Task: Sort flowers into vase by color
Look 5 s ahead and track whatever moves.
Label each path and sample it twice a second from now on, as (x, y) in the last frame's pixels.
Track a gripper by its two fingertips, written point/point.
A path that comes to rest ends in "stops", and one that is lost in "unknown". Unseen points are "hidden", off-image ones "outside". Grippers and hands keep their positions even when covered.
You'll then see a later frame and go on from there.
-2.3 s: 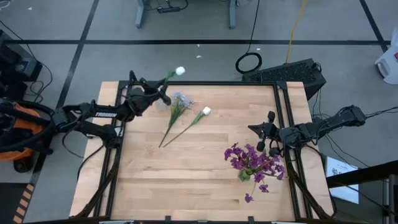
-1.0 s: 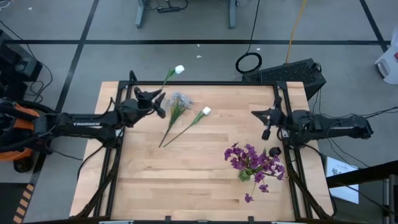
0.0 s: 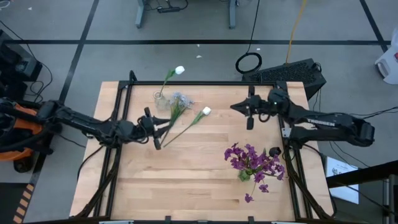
white tulip: (189, 126) (189, 126) (189, 126) (189, 126) (189, 126) (189, 126) (189, 126) (193, 123) (198, 110) (205, 102) (211, 101)
robot's left gripper: (172, 120)/(174, 124) (180, 130)/(181, 134) (186, 125)/(190, 130) (192, 124)/(195, 129) (189, 122)/(192, 126) (191, 123)/(193, 126) (191, 124)/(193, 126) (194, 124)/(194, 124) (202, 110)/(202, 110) (203, 101)/(203, 101) (214, 101)/(214, 101)
robot's right gripper: (230, 106)/(230, 106) (221, 115)/(221, 115) (218, 125)/(218, 125) (216, 124)/(216, 124) (217, 125)/(217, 125) (217, 125)/(217, 125) (217, 125)/(217, 125) (217, 125)/(217, 125) (216, 127)/(216, 127) (214, 125)/(214, 125) (211, 127)/(210, 124)

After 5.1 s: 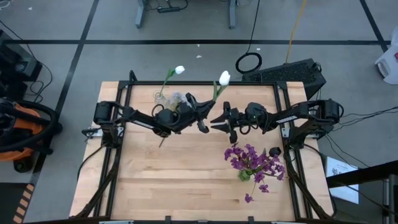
white tulip: (213, 101) (219, 104) (224, 107) (227, 109) (227, 109) (228, 110) (227, 109) (216, 111) (208, 111) (208, 113) (208, 118)
robot's left gripper: (215, 102)/(215, 102) (220, 106)/(220, 106) (224, 110)/(224, 110) (228, 111)/(228, 111) (228, 111)/(228, 111) (229, 113)/(230, 115) (228, 111)/(230, 119) (208, 117)/(213, 125) (197, 122)/(202, 130) (193, 124)/(198, 131) (199, 123)/(203, 130)
robot's right gripper: (211, 126)/(210, 123) (211, 130)/(209, 122) (211, 132)/(209, 124) (211, 135)/(208, 128) (210, 133)/(209, 130) (209, 130)/(209, 130) (210, 128)/(210, 128) (209, 127)/(209, 127) (213, 126)/(213, 126) (217, 128)/(217, 128) (218, 136)/(218, 136)

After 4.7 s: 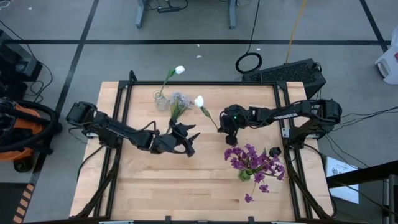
white tulip: (208, 115) (208, 119) (208, 124) (208, 127) (208, 126) (208, 126) (208, 127) (203, 125) (193, 119) (161, 106) (136, 96)
robot's left gripper: (196, 126)/(200, 133) (205, 125)/(207, 132) (210, 128)/(212, 134) (213, 126)/(214, 132) (213, 127)/(214, 133) (213, 126)/(214, 132) (214, 129)/(214, 130) (214, 130)/(214, 131) (201, 122)/(201, 122) (172, 108)/(172, 109) (150, 97)/(150, 97)
robot's right gripper: (217, 131)/(217, 131) (218, 137)/(218, 137) (218, 137)/(218, 137) (218, 138)/(218, 138) (218, 138)/(218, 138) (218, 138)/(218, 138) (218, 138)/(218, 138) (218, 138)/(218, 138) stops

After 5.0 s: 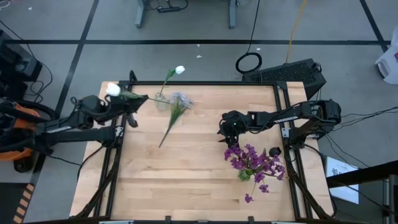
white tulip: (136, 96) (139, 83) (142, 70) (143, 63) (138, 76) (137, 78) (139, 77) (141, 77) (142, 80) (144, 84) (145, 85)
robot's left gripper: (150, 97)/(150, 97) (132, 80)/(132, 80) (140, 69)/(140, 69) (154, 66)/(154, 66) (147, 79)/(147, 79) (145, 81)/(146, 82) (145, 80)/(145, 80) (146, 79)/(147, 80) (148, 83)/(148, 83) (150, 87)/(150, 87) (152, 89)/(152, 89)

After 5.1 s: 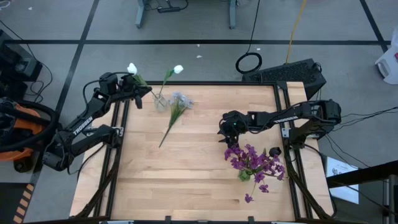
robot's left gripper: (151, 89)/(152, 89) (150, 87)/(152, 89) (150, 92)/(152, 94) (148, 96)/(153, 101) (153, 108)/(157, 113) (161, 116)/(165, 122) (166, 119)/(172, 125) (169, 120)/(174, 125) (169, 119)/(175, 124) (171, 120)/(176, 124) (173, 121)/(174, 122)

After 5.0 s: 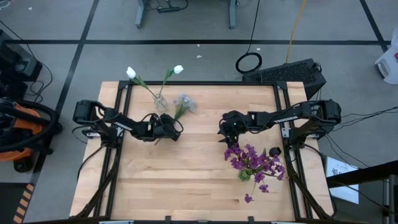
pale blue flower bunch: (178, 115) (185, 110) (192, 104) (200, 98) (205, 98) (210, 99) (213, 102) (214, 105) (216, 110) (214, 114) (207, 115)
robot's left gripper: (173, 122)/(174, 122) (182, 121)/(182, 122) (189, 118)/(190, 119) (195, 111)/(196, 112) (203, 109)/(204, 110) (205, 111)/(206, 112) (206, 115)/(207, 116) (207, 117)/(208, 118) (207, 119)/(208, 120) (208, 125)/(209, 128) (202, 121)/(205, 131)
robot's right gripper: (218, 141)/(217, 134) (215, 140)/(214, 133) (212, 139)/(212, 132) (209, 142)/(207, 134) (206, 140)/(204, 132) (203, 132)/(202, 123) (200, 135)/(198, 127) (189, 142)/(186, 134) (187, 139)/(186, 137) (186, 139)/(186, 139) (189, 140)/(189, 140)

